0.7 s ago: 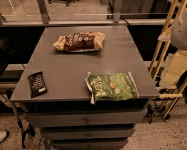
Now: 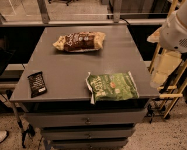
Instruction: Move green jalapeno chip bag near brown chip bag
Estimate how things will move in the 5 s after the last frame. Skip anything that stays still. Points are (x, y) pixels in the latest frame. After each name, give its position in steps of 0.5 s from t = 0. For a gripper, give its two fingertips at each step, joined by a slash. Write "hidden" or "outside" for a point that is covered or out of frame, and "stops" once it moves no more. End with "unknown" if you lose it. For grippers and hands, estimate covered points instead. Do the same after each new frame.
green jalapeno chip bag: (112, 87) (112, 87) (112, 87) (112, 87) (112, 87) (113, 86) (115, 82) (125, 65) (126, 58) (121, 50) (110, 29)
robot gripper: (153, 86)/(147, 40) (141, 91)/(132, 48) (129, 96)/(117, 55) (120, 100)/(110, 61) (113, 102)/(106, 64) (110, 98)/(107, 72) (112, 89)/(111, 76) (122, 71)/(122, 62) (124, 63)/(123, 54) (119, 56)/(118, 46) (109, 34)/(108, 24)

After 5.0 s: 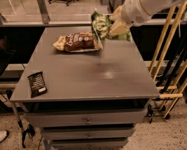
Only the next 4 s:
green jalapeno chip bag: (110, 29) (101, 21) (93, 14) (97, 16) (96, 17) (98, 27) (100, 38) stops
robot gripper: (109, 34)/(108, 24) (100, 27)/(99, 17) (91, 19)/(90, 10) (95, 22)/(94, 13) (94, 22)/(94, 13) (95, 29)/(94, 7) (95, 35)/(95, 1) (97, 37)/(96, 2) (98, 39)/(97, 3)

